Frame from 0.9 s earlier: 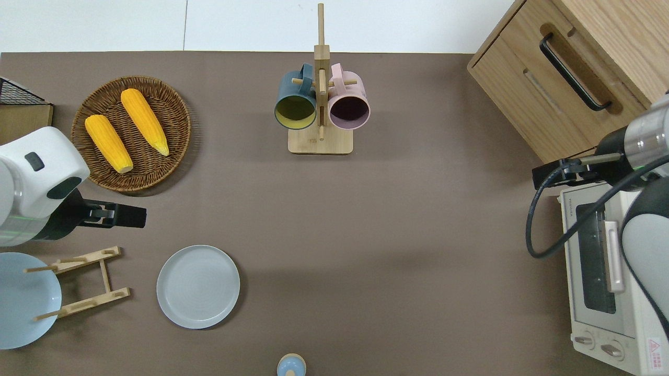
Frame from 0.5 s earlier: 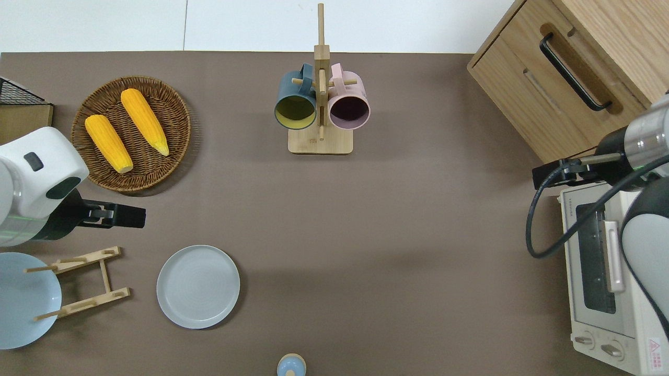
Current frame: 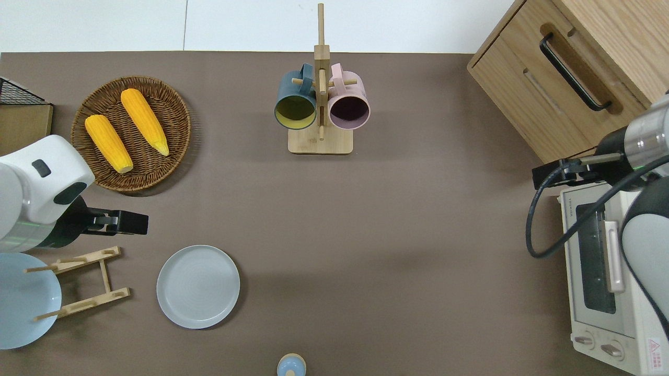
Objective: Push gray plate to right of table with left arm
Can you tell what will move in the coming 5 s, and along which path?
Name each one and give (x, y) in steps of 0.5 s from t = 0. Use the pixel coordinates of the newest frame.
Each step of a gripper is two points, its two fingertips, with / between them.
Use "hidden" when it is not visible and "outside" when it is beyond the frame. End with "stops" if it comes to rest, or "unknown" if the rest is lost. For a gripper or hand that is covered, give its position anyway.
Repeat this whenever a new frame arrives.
gray plate: (199, 286) (199, 286) (199, 286) (199, 286) (199, 286) (199, 286) (199, 286) (199, 286) (199, 285) (200, 281) (212, 280)
robot's left gripper: (145, 230)/(91, 229) (155, 253)/(104, 252) (167, 268)/(120, 268) (171, 283)/(126, 283) (175, 285)/(133, 285) (172, 284)/(133, 283) (181, 282)/(144, 281) (181, 281)/(145, 281) (172, 278)/(157, 278) (164, 276)/(163, 276) (168, 277)/(168, 277)

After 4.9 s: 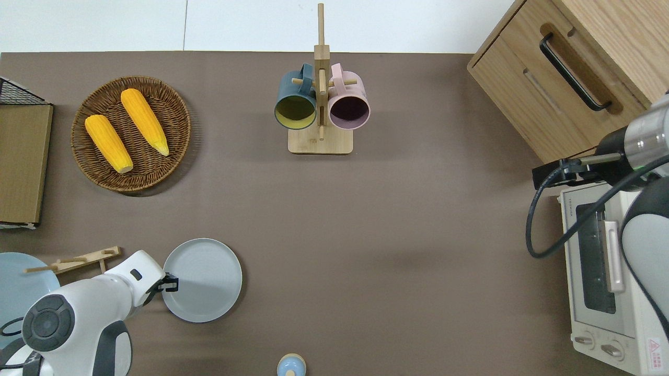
gray plate: (202, 280) (239, 280) (280, 282) (324, 282) (371, 281) (410, 277) (427, 273) stops
robot's left gripper: (165, 277)/(165, 277) (192, 278)/(192, 278) (239, 284)/(239, 284) (284, 286)/(284, 286) (330, 288)/(329, 288) (370, 285)/(370, 285) (388, 280)/(386, 281) (405, 274)/(382, 280) (405, 270)/(370, 281) (382, 262)/(344, 270) (310, 258)/(266, 262)

